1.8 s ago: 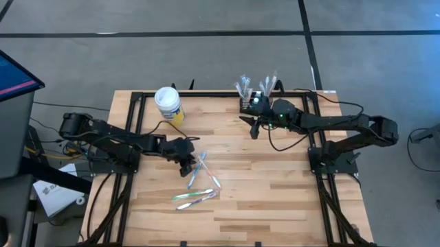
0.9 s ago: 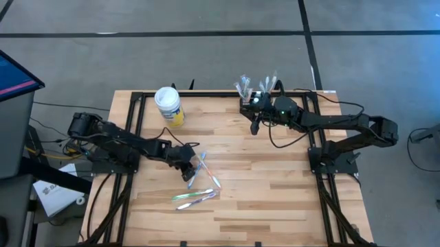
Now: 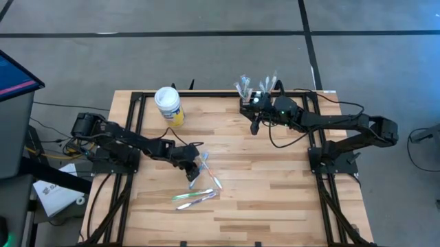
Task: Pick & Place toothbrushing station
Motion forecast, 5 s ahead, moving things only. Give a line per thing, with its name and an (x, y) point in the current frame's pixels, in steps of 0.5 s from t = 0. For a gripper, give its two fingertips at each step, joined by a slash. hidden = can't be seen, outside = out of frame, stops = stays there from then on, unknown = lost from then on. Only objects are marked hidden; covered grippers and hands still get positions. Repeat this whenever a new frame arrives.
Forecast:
wrapped blue toothbrush: (199, 171) (199, 171) (199, 171) (200, 172) (199, 171) (196, 168) (193, 158) (199, 147) (207, 155) (210, 158) (210, 158)
wrapped orange toothbrush: (210, 172) (210, 172) (211, 173) (213, 174) (214, 176) (217, 180) stops
robot's left gripper: (197, 167)/(199, 170) (196, 167)/(198, 170) (196, 169)/(198, 171) (198, 170)/(199, 172) (198, 170)/(198, 170) (195, 166)/(195, 166) (193, 157)/(193, 157) (196, 147)/(196, 147) (202, 140)/(202, 140) (205, 148)/(206, 151) (209, 150)/(210, 155)
robot's right gripper: (240, 112)/(242, 107) (240, 112)/(242, 107) (240, 111)/(242, 107) (240, 112)/(242, 107) (240, 112)/(243, 108) (240, 112)/(243, 108) (241, 112)/(243, 108) (239, 117)/(240, 112) (237, 121)/(238, 116) stops

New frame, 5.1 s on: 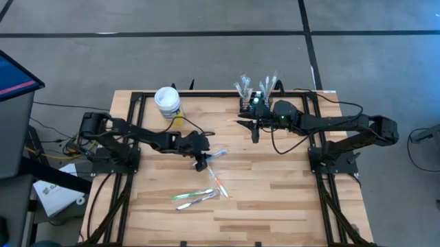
wrapped blue toothbrush: (210, 158) (210, 158) (210, 154) (211, 150) (211, 145) (218, 134) (222, 126) (226, 124) (229, 125) (233, 125) (234, 123)
robot's left gripper: (209, 150)/(211, 156) (209, 152)/(211, 158) (209, 153)/(211, 158) (211, 155)/(211, 155) (213, 143)/(213, 143) (218, 130)/(218, 130) (221, 124)/(221, 124) (225, 121)/(225, 121) (232, 123)/(232, 123) stops

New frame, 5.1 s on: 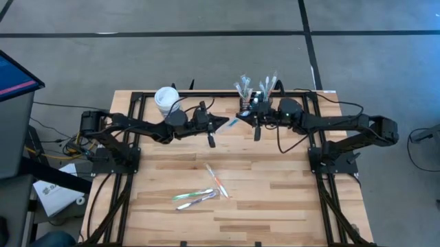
wrapped blue toothbrush: (234, 122) (241, 110) (249, 101) (259, 99) (269, 95) (275, 91) (274, 90) (270, 91) (267, 92) stops
robot's left gripper: (229, 119)/(229, 119) (223, 122)/(223, 122) (222, 126)/(222, 126) stops
robot's right gripper: (236, 116)/(236, 115) (241, 104)/(241, 104) (245, 98)/(246, 98) (260, 92)/(260, 92) (272, 87)/(272, 87) (279, 82)/(279, 81) (275, 83)/(275, 83) (271, 87)/(271, 87) (267, 90)/(268, 89) (267, 89)/(269, 88) (271, 86)/(273, 84)

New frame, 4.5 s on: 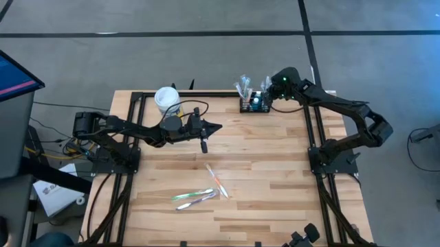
wrapped orange toothbrush: (217, 180) (217, 180) (217, 180) (217, 180) (217, 180) (217, 180) (217, 180) (217, 180) (218, 180) (220, 175) (222, 171)
robot's left gripper: (222, 126)/(222, 126) (222, 127)/(222, 127) (222, 127)/(222, 127) (222, 127)/(222, 127) (222, 140)/(222, 140) (215, 157)/(214, 159) (212, 159)/(210, 167) (210, 162)/(208, 170) (209, 164)/(207, 172) stops
robot's right gripper: (267, 89)/(269, 88) (271, 86)/(273, 84) (267, 90)/(272, 86) (268, 88)/(275, 84) (262, 100)/(268, 94) (253, 120)/(257, 111) (252, 126)/(254, 118) stops

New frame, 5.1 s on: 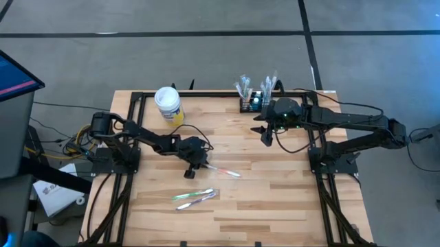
wrapped orange toothbrush: (222, 170) (224, 160) (226, 150) (227, 147) (228, 145) (228, 145) hidden hidden hidden (251, 107) (254, 101)
robot's left gripper: (208, 165)/(207, 167) (212, 156)/(211, 158) (218, 147)/(218, 149) (218, 144)/(218, 146) (220, 143)/(220, 145) (220, 142)/(220, 144) (220, 140)/(221, 143) (220, 136)/(220, 139) (217, 138)/(218, 142) stops
robot's right gripper: (251, 129)/(253, 120) (248, 138)/(249, 129) (237, 146)/(238, 136) (232, 147)/(232, 137) (228, 146)/(228, 136) (227, 143)/(227, 141) (228, 144)/(228, 144) (230, 143)/(230, 143) (233, 134)/(233, 134) (238, 110)/(238, 110) (246, 96)/(246, 96)

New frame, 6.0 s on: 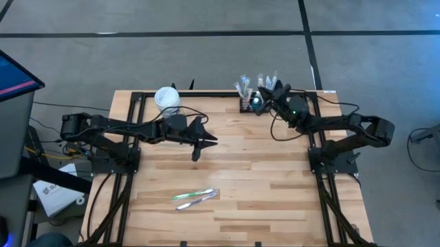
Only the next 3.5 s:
wrapped orange toothbrush: (261, 90) (270, 86) (272, 86) (269, 89) (269, 91) stops
robot's right gripper: (259, 87)/(259, 87) (271, 81)/(271, 81) (270, 80)/(270, 80) (266, 84)/(267, 84) (264, 88)/(265, 88) (267, 93)/(267, 93) stops

